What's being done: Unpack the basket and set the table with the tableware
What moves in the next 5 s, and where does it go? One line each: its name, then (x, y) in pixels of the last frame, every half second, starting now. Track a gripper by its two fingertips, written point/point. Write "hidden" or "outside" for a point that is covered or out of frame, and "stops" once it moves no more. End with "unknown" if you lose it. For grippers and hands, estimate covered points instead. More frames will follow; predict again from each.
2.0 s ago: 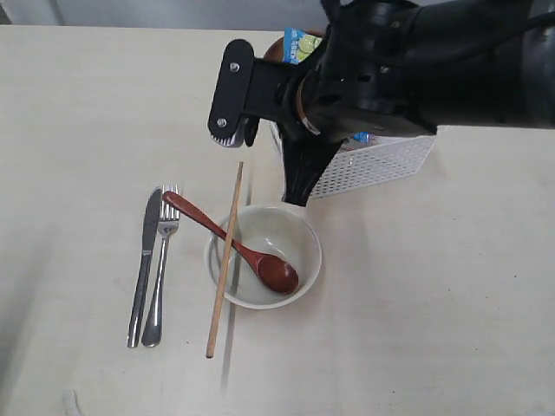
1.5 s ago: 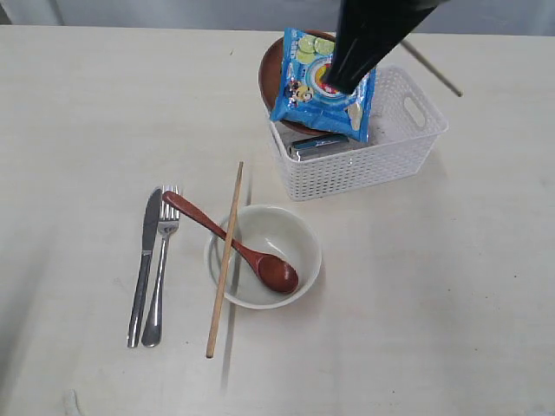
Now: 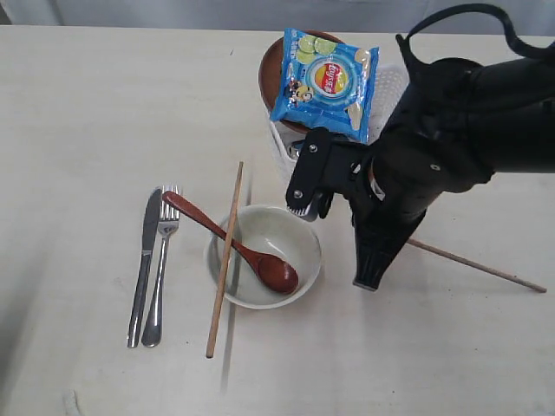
wooden chopstick: (442, 253) (439, 281) (438, 287) (438, 287) (438, 287) (440, 287) (447, 288) (453, 290) (399, 287) (281, 279) (266, 271)
robot's right gripper: (375, 230)/(377, 224) (412, 238)/(424, 213) (442, 306)/(456, 268) (424, 301)/(437, 264) (426, 285)/(428, 279) (422, 299)/(431, 265) (423, 295)/(426, 281) (423, 267)/(425, 262) (405, 292)/(409, 289) (259, 219)/(264, 220) (247, 213)/(251, 216)

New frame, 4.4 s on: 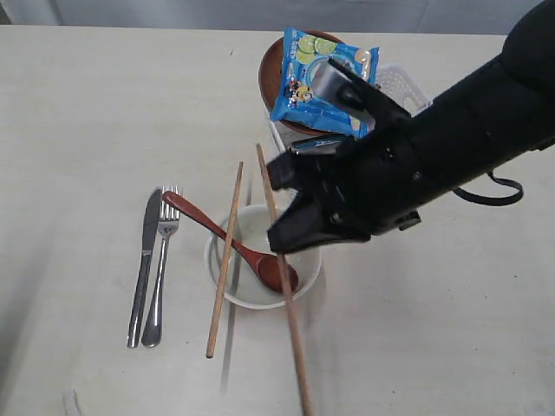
wooden chopstick: (284, 281) (269, 272) (254, 264) (242, 258) (242, 261) (240, 260) (239, 259) stops
robot's right gripper: (276, 244)/(281, 245) (245, 208)/(248, 211) (250, 218)/(254, 220) (242, 230)/(246, 232) (243, 229)/(247, 231) (226, 215)/(255, 231) (216, 227)/(246, 240) (203, 209)/(234, 222) (197, 99)/(234, 104) (287, 133)/(319, 112) (344, 89)/(408, 92)

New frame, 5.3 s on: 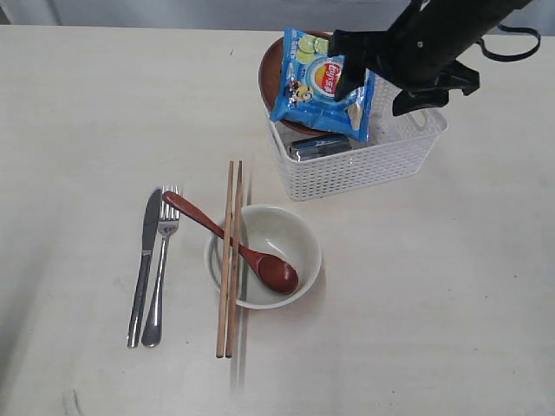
blue chip bag: (325, 84) (325, 84) (325, 80) (341, 65) (428, 44) (515, 141) (519, 156) stops
steel cup: (321, 155) (321, 155) (321, 156) (321, 156) (321, 157) (321, 157) (321, 157) (320, 158) (318, 161) (322, 158) (328, 134)
brown round plate: (310, 83) (310, 83) (315, 94) (320, 104) (320, 104) (320, 104) (320, 104) (321, 105) (324, 107) (324, 108) (327, 112)
robot's right gripper: (338, 97)/(392, 111) (335, 104)/(383, 117) (338, 107)/(357, 110) (352, 89)/(353, 89) (491, 46)/(493, 46) (533, 144)/outside (372, 88)/(405, 106) (327, 133)/(361, 142) (316, 150)/(348, 161) (310, 141)/(322, 146) (312, 127)/(315, 128)

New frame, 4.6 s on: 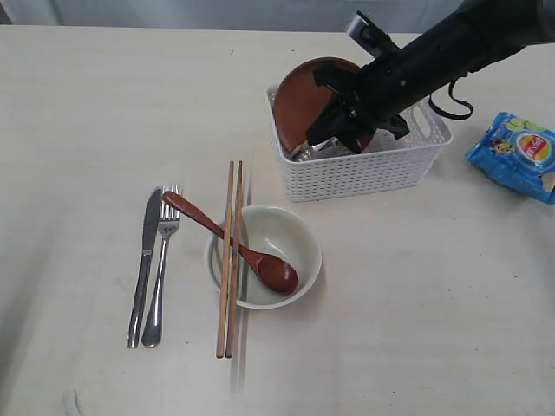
steel cup: (323, 158) (330, 128) (262, 87) (194, 105) (186, 127) (186, 133) (177, 131) stops
brown round plate: (324, 108) (328, 114) (331, 127) (331, 130) (331, 130) (331, 130) (331, 130) (331, 130) (331, 130) (331, 130) (347, 128)
white plastic basket: (357, 137) (357, 137) (357, 137) (357, 137) (357, 137) (357, 137) (357, 137) (357, 137) (357, 137) (357, 137) (374, 135)
robot's right gripper: (311, 141)/(314, 143) (311, 109)/(314, 110) (244, 71)/(248, 71) (150, 101)/(155, 100) (161, 132)/(166, 131) (159, 134)/(164, 133) (137, 127)/(171, 118) (153, 89)/(190, 77) (349, 80)/(375, 77) (389, 92)/(419, 96) (407, 81)/(439, 85)

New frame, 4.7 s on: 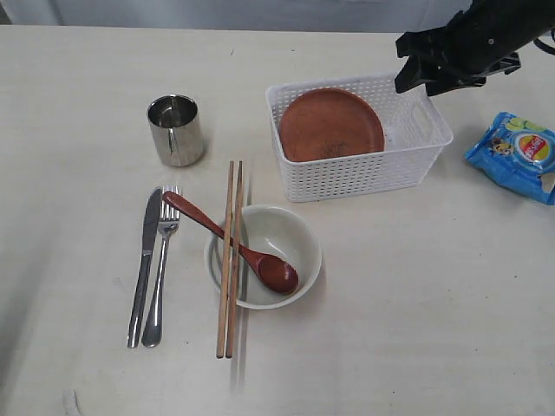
blue chip bag: (519, 156) (529, 156) (539, 157) (546, 157) stops
brown round plate: (331, 130) (358, 126) (385, 122) (401, 120) (401, 121) (400, 122) (403, 106) (408, 85) (413, 64) (369, 84) (314, 114)
white plastic basket: (357, 137) (385, 134) (413, 132) (429, 131) (429, 132) (428, 133) (427, 132) (425, 130) (423, 129) (425, 128) (427, 128)
robot's right gripper: (394, 86)/(425, 90) (416, 92)/(449, 96) (469, 113)/(472, 114) (498, 128)/(508, 130) (463, 79)/(495, 86) (433, 112)/(463, 112) (420, 135)/(453, 133) (435, 130)/(441, 129) (468, 49)/(473, 49) (395, 37)/(401, 38) (338, 98)/(343, 99)

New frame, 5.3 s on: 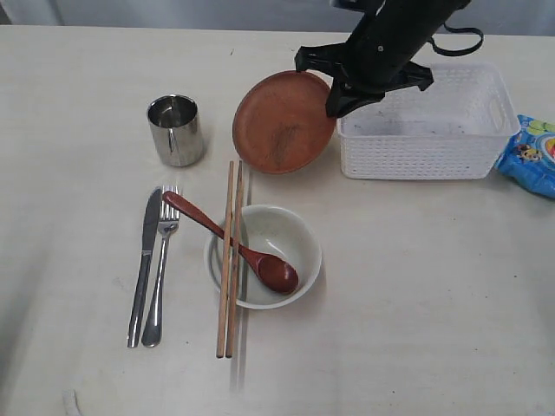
brown round plate: (284, 122) (294, 126) (350, 109) (336, 98) (318, 121) (299, 144) (282, 166) (280, 171) (280, 174) (286, 175) (286, 175)
white plastic basket: (427, 121) (422, 93) (453, 106) stops
robot's right gripper: (330, 115)/(335, 116) (338, 111)/(343, 112) (400, 95)/(406, 95) (375, 86)/(381, 87) (321, 111)/(326, 112) (317, 134)/(321, 135) (311, 132)/(333, 134) (319, 178)/(319, 178) (316, 159)/(316, 159) (303, 133)/(303, 133) (357, 192)/(357, 192)

